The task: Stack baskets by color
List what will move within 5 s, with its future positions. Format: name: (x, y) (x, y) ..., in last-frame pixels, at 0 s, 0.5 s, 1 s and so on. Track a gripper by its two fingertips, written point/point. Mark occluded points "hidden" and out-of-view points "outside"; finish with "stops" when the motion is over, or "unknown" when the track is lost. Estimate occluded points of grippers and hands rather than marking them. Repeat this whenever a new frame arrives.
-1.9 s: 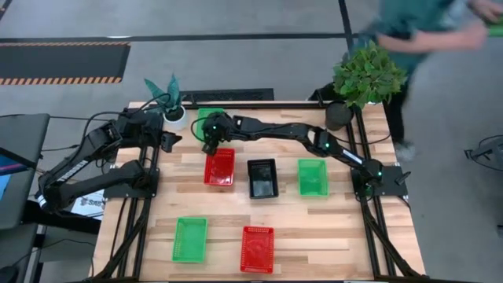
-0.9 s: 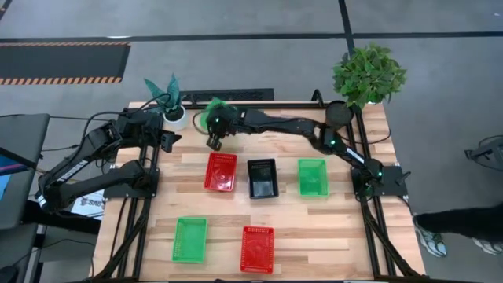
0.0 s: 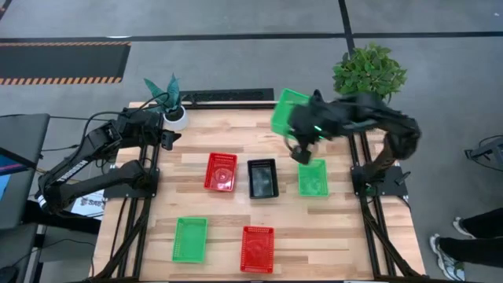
green plastic basket: (291, 114) (325, 155) (331, 161) (323, 167) (316, 170) stops
robot's left gripper: (175, 132)/(180, 135) (173, 128)/(179, 129) (170, 124)/(177, 126) (167, 123)/(174, 124) (167, 123)/(174, 124) (167, 123)/(174, 124) (167, 123)/(174, 124) (167, 123)/(174, 124) (167, 123)/(174, 124) (166, 122)/(174, 124) (170, 126)/(177, 127)
robot's right gripper: (287, 133)/(288, 132) (319, 173)/(319, 173) (327, 181)/(328, 180) (322, 185)/(322, 184) (318, 186)/(318, 186) (317, 191)/(317, 190) (318, 191)/(318, 189) (316, 189)/(316, 183) (311, 183)/(313, 175) (311, 190)/(312, 182) (316, 171)/(321, 166)

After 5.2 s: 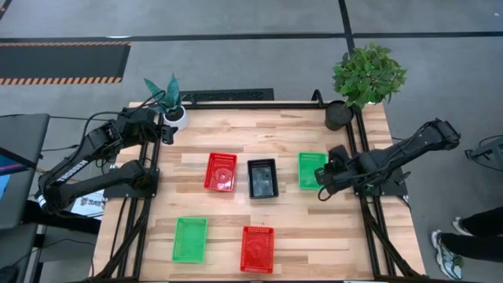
green plastic basket: (313, 171) (313, 171) (313, 171) (307, 168) (300, 165) stops
green plastic basket: (313, 171) (313, 171) (313, 171) (307, 169) (300, 166) stops
robot's left gripper: (170, 126)/(177, 128) (169, 129)/(176, 130) (168, 131)/(175, 133) (168, 131)/(175, 133) (176, 146)/(180, 149) (171, 178)/(173, 181) (171, 182)/(173, 186) (168, 182)/(170, 186) (165, 184)/(167, 188) (156, 187)/(160, 192) (157, 187)/(161, 191)
robot's right gripper: (324, 164)/(329, 162) (339, 166)/(342, 165) (334, 173)/(338, 172) (319, 171)/(323, 170) (310, 170)/(313, 168) (305, 181)/(307, 179) (304, 195)/(306, 193) (298, 203)/(299, 200) (289, 200)/(290, 197) (284, 195)/(285, 192) (278, 192)/(279, 186)

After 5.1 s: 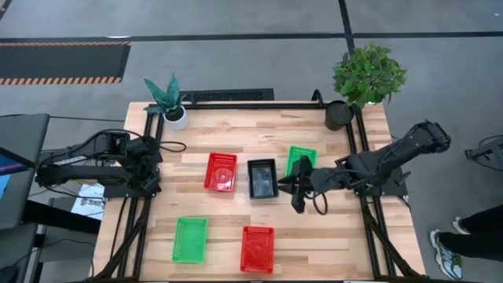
robot's left gripper: (157, 187)/(161, 191) (162, 189)/(166, 194) (157, 189)/(161, 195) (160, 187)/(164, 194) (162, 186)/(166, 192) (160, 192)/(165, 197) (148, 204)/(153, 210) (147, 222)/(153, 228) (153, 240)/(161, 245) (168, 243)/(176, 248) (177, 239)/(184, 243)
robot's right gripper: (276, 187)/(277, 181) (230, 202)/(231, 193) (199, 231)/(201, 222) (201, 250)/(200, 241) (205, 238)/(204, 230) (215, 229)/(216, 223) (196, 235)/(198, 227) (197, 236)/(200, 225) (197, 241)/(199, 230) (200, 238)/(203, 228) (202, 233)/(207, 223)

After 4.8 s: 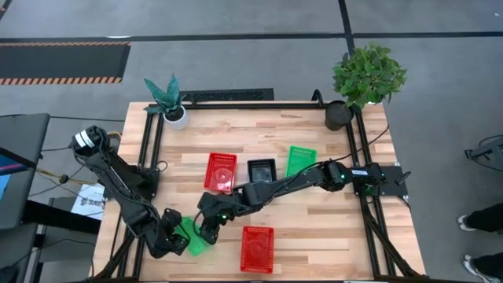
green plastic basket: (193, 236) (198, 231) (204, 226) (204, 226) (204, 226) (204, 226) (204, 226) (204, 224) (200, 220) (246, 193) (292, 166)
robot's left gripper: (172, 242)/(180, 247) (181, 236)/(188, 240) (186, 232)/(194, 236) (185, 231)/(192, 236) (184, 234)/(191, 238) (175, 225)/(180, 230) (180, 197)/(183, 201) (180, 197)/(183, 202) (180, 194)/(183, 199) (182, 189)/(185, 193) (183, 186)/(186, 191)
robot's right gripper: (199, 231)/(204, 221) (201, 233)/(206, 225) (201, 230)/(207, 221) (202, 228)/(207, 219) (203, 228)/(208, 219) (199, 225)/(204, 216) (203, 232)/(208, 223) (205, 232)/(208, 228) (204, 230)/(205, 230) (255, 184)/(255, 184) (295, 166)/(295, 166)

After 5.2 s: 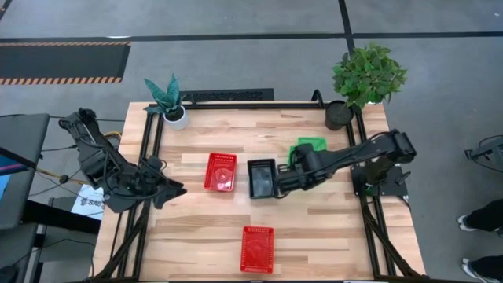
green plastic basket: (310, 156) (307, 156) (304, 157) (303, 161) stops
robot's right gripper: (301, 164)/(301, 164) (293, 167)/(293, 167) (291, 162)/(291, 162) (292, 166)/(293, 166) (294, 169)/(297, 168) (290, 169)/(300, 166) (262, 218)/(273, 215) (260, 245)/(271, 243) (262, 249)/(273, 246) (266, 246)/(277, 244) (270, 242)/(270, 242)

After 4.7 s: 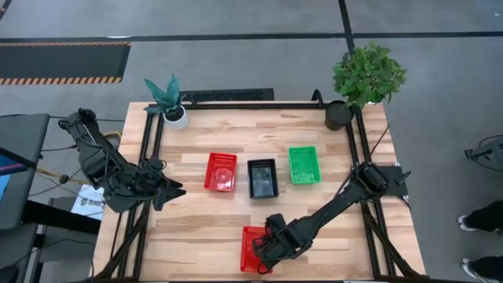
red plastic basket: (257, 249) (259, 254) (259, 255) (260, 256) (260, 250) (245, 213) (218, 167) (215, 169) (220, 173) (225, 174) (225, 174)
robot's left gripper: (183, 186)/(185, 192) (183, 185)/(186, 191) (183, 185)/(186, 190) (183, 185)/(186, 190) (183, 184)/(186, 190) (183, 182)/(186, 187) (183, 181)/(187, 187) (183, 182)/(186, 187) (183, 182)/(186, 187) (184, 174)/(187, 179) (180, 147)/(183, 152)
robot's right gripper: (267, 245)/(275, 242) (270, 242)/(271, 241) (269, 244)/(271, 243) (268, 245)/(273, 242) (270, 241)/(271, 241) (255, 199)/(255, 199) (227, 156)/(227, 156) (228, 164)/(228, 164) (231, 166)/(232, 166) (236, 162)/(242, 161) (298, 124)/(301, 117)

